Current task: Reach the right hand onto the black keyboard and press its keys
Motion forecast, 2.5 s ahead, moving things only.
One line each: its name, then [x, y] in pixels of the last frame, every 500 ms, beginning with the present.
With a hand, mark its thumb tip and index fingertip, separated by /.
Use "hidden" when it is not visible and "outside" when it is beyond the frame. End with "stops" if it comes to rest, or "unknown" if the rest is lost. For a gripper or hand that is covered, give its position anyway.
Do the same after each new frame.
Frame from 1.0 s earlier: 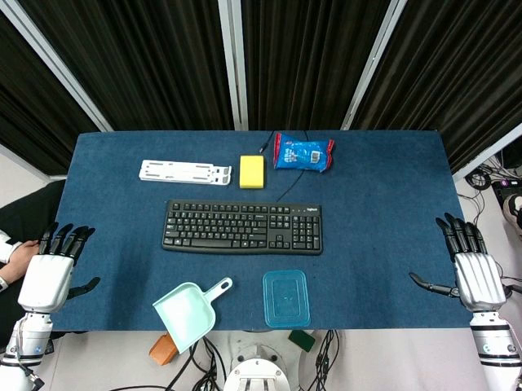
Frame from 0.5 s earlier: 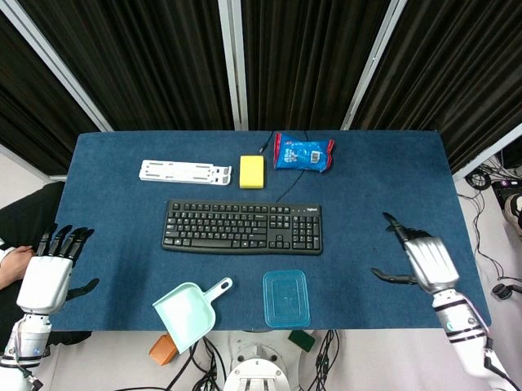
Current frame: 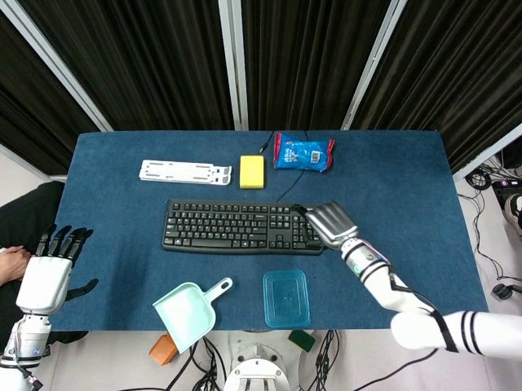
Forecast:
right robot hand: [307, 243]/[291, 208] [251, 242]/[241, 216] [244, 236]/[237, 215] [244, 235]/[236, 215] [258, 227]/[252, 198] [280, 216]/[274, 175]
human hand: [24, 247]/[34, 255] [39, 245]/[46, 252] [36, 246]/[42, 252] stops

